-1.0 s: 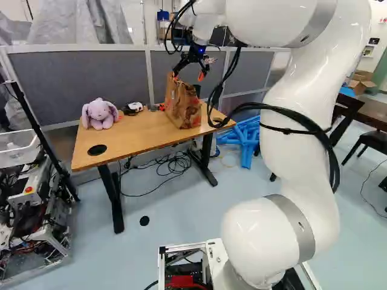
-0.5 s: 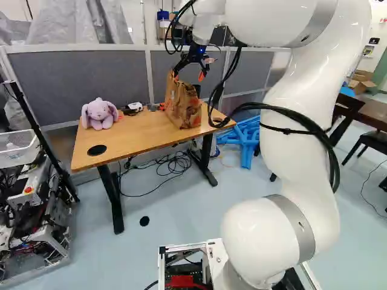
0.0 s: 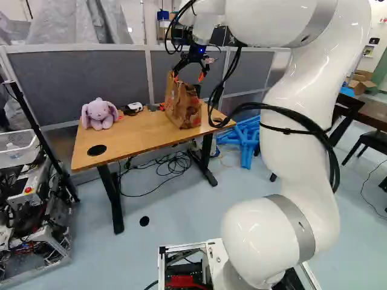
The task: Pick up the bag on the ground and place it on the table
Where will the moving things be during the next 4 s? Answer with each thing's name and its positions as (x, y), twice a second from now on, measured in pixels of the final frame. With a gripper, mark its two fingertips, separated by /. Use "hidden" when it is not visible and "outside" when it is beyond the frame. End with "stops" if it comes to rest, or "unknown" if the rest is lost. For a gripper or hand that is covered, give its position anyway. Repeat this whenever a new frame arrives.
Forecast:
robot's right gripper: (177, 84)/(199, 84) (177, 84)/(199, 84) (178, 86)/(200, 86) (180, 90)/(202, 89) (184, 95)/(206, 94) (188, 103)/(210, 102) (192, 112)/(216, 111) (196, 120)/(220, 119) (198, 127)/(223, 126)

